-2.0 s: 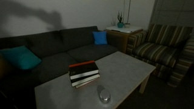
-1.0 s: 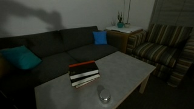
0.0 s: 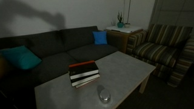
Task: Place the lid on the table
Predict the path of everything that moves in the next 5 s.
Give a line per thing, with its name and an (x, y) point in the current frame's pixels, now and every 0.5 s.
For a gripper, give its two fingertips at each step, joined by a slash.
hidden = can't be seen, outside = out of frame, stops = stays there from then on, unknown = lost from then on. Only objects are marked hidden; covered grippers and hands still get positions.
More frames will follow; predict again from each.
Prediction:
gripper: outside (62, 12)/(45, 10) (63, 9)/(47, 8) (85, 22)/(72, 21) (88, 24)/(74, 23) (95, 30)/(81, 27) (107, 50)/(93, 44) (108, 55)/(94, 48) (108, 57)/(96, 52) (109, 71)/(98, 65) (108, 83)/(98, 75)

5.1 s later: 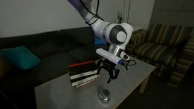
gripper: (108, 83)/(98, 75) (108, 84)/(98, 76) (106, 95)/(96, 86) (108, 99)/(98, 89) (107, 98)/(98, 88) (110, 94)/(101, 85) (110, 96)/(103, 87) (109, 99)/(102, 89) (108, 101)/(101, 90) (108, 99)/(101, 88) (109, 100)/(103, 89)

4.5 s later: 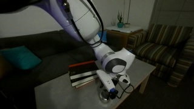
gripper: (108, 99)/(101, 89) (109, 100)/(103, 89) (108, 101)/(102, 90) (108, 101)/(102, 90) (106, 98)/(100, 87) (107, 99)/(101, 88) (109, 103)/(103, 91) (113, 99)/(108, 88) (117, 93)/(111, 83) (117, 97)/(112, 86) (113, 99)/(109, 88)

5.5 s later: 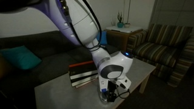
round silver lid: (105, 95) (105, 95) (106, 95) (106, 95) (106, 95) (106, 95) (106, 94) (104, 92) (100, 89) (99, 89) (101, 89)
small glass candle jar: (105, 97) (105, 97) (106, 97) (106, 97) (106, 97) (106, 98) (106, 98) (104, 96) (100, 93) (99, 92) (101, 92)
gripper: (109, 101)/(107, 90) (107, 103)/(105, 91) (106, 102)/(105, 91) (107, 100)/(105, 92) (106, 100)/(105, 92) (107, 99)/(105, 92) (108, 99)/(105, 92) (108, 97)/(104, 91) (102, 93)/(98, 86) (100, 93)/(97, 86) (102, 93)/(99, 86)

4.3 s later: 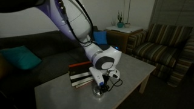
round silver lid: (98, 88) (100, 89) (102, 89) (103, 90) (103, 90) (103, 91) (103, 91) (104, 91) (105, 89) (104, 89) (103, 89)
small glass candle jar: (98, 92) (100, 92) (102, 93) (103, 93) (103, 93) (103, 94) (103, 94) (104, 94) (105, 92) (104, 92) (103, 92)
gripper: (101, 93)/(97, 86) (100, 93)/(97, 86) (104, 94)/(103, 87) (104, 93)/(103, 87) (105, 94)/(103, 86) (105, 94)/(103, 88) (105, 94)/(103, 88) (105, 94)/(104, 87) (107, 92)/(105, 86) (106, 92)/(104, 86) (105, 92)/(102, 85)

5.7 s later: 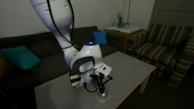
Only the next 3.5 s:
round silver lid: (101, 89) (95, 90) (94, 93) (94, 96) (91, 97) (89, 97) stops
gripper: (103, 92)/(101, 85) (95, 94)/(92, 87) (96, 99)/(93, 92) (96, 101)/(94, 94) (91, 102)/(89, 95) (90, 102)/(88, 94) (90, 100)/(88, 91) (93, 102)/(90, 92)

